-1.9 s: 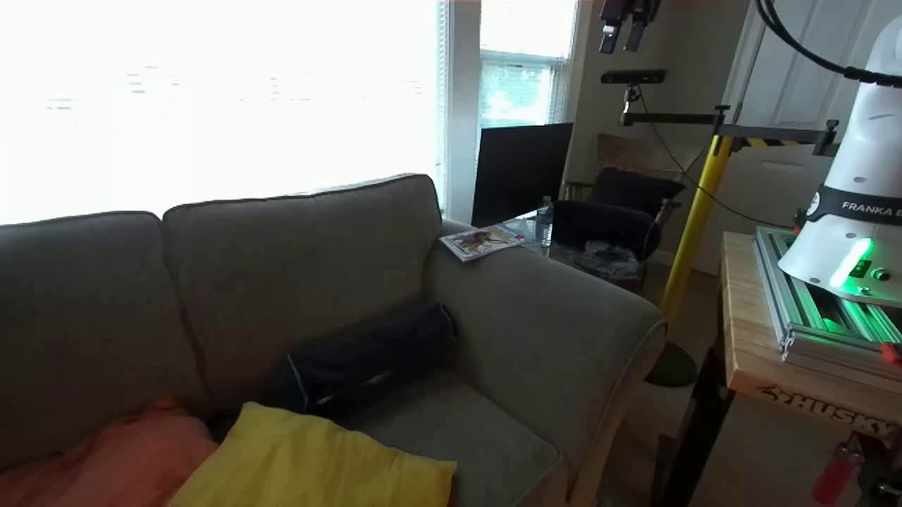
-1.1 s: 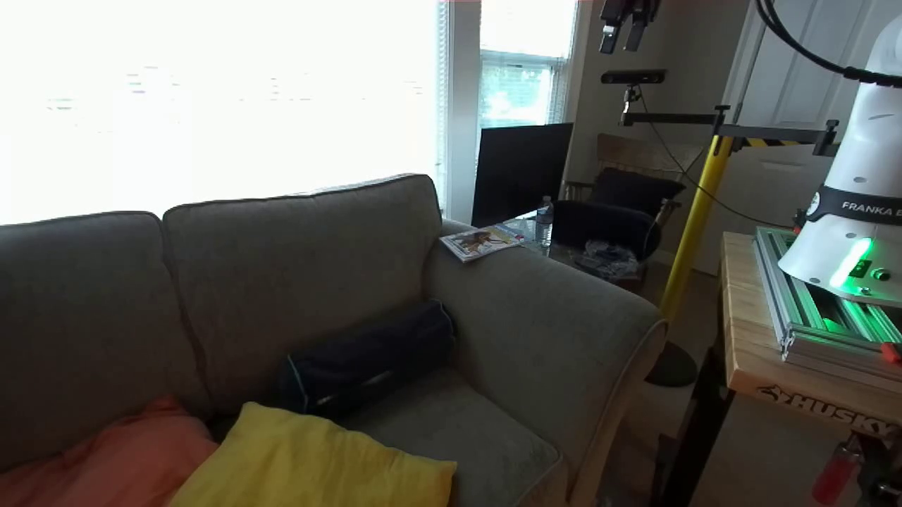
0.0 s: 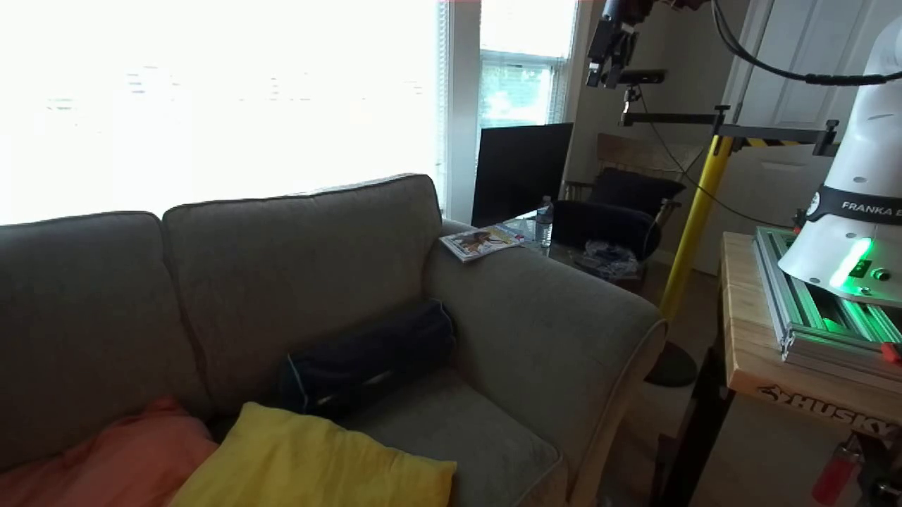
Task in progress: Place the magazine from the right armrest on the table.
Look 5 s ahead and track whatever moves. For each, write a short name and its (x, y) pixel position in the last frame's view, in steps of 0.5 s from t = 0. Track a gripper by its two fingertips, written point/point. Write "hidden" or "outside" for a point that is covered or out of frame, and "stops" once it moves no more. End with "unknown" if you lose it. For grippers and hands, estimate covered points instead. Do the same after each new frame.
gripper: (610, 87)/(593, 86) (594, 132)/(579, 128) (575, 163)/(555, 159) (573, 164)/(553, 160) (564, 188)/(541, 182) (550, 212)/(527, 207) (546, 215)/(524, 210) (545, 217)/(522, 212) (539, 221)/(522, 213) (532, 230)/(523, 220) (533, 241)/(525, 229)

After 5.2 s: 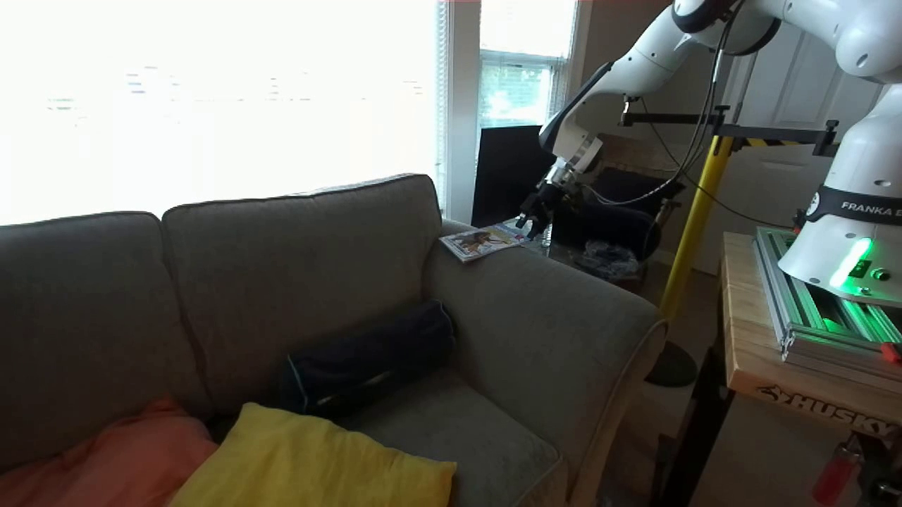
magazine with colorful cover: (482, 242) (482, 242) (478, 245) (491, 234) (505, 222) (521, 211) (561, 212) (569, 216) stops
gripper: (529, 241)/(520, 228) (514, 234)/(506, 223) (505, 235)/(502, 230) (503, 229)/(503, 229) (509, 216)/(509, 216) (544, 193)/(543, 192) (576, 182)/(575, 182) (579, 193)/(578, 193) (580, 191)/(579, 190) (569, 183)/(568, 182) (582, 189)/(581, 188)

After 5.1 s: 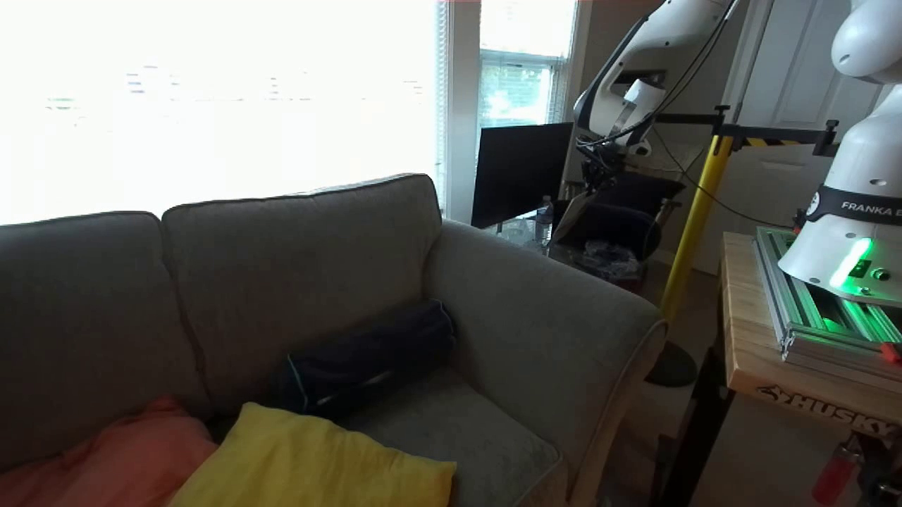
magazine with colorful cover: (572, 217) (571, 223) (567, 227) (561, 233) (559, 241) (566, 249) stops
gripper: (587, 194)/(586, 194) (583, 204)/(582, 204) (582, 216)/(582, 216) (582, 219)/(581, 219) (578, 232)/(577, 231) (582, 246)/(579, 242) (618, 245)/(603, 233) (626, 224)/(602, 212) (610, 202)/(583, 196) (607, 158)/(579, 154) (604, 138)/(577, 140)

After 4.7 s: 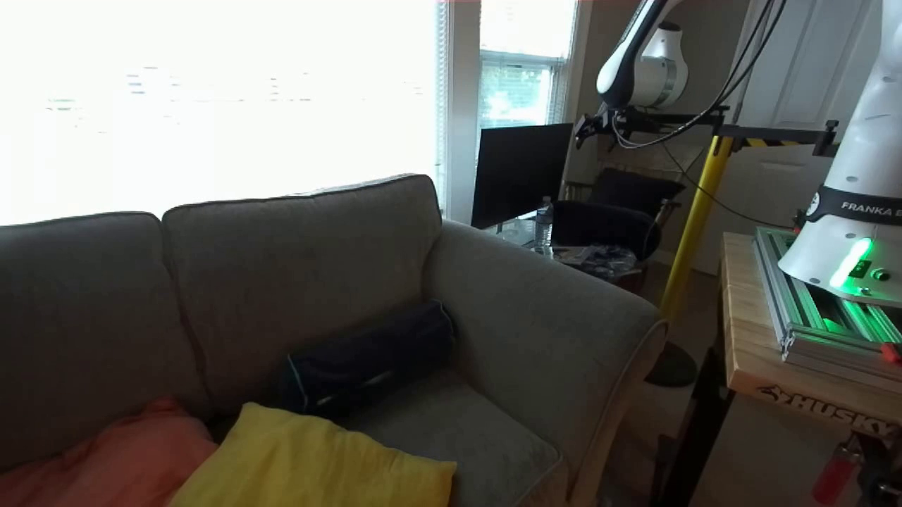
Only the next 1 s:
gripper: (606, 150)/(578, 147) (596, 134)/(570, 139) (563, 130)/(541, 140)

